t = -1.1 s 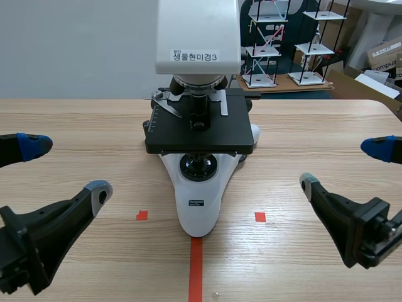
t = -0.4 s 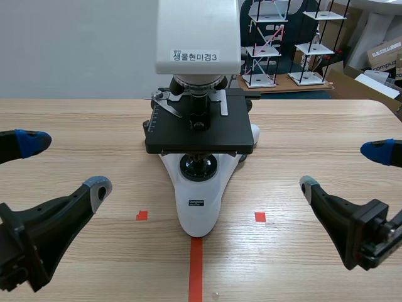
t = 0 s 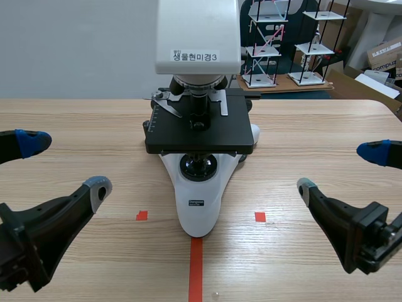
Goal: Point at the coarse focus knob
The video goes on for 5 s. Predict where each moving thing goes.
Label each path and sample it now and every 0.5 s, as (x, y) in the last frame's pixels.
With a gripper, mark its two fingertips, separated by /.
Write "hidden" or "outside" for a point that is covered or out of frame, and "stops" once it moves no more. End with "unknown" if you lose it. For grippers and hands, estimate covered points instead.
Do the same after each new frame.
robot's right gripper: (311, 188)/(368, 154) (333, 156)/(351, 139) (379, 66)/(379, 66) (335, 50)/(335, 50) (293, 44)/(294, 43) (274, 56)/(274, 55) (276, 53)/(276, 53) stops

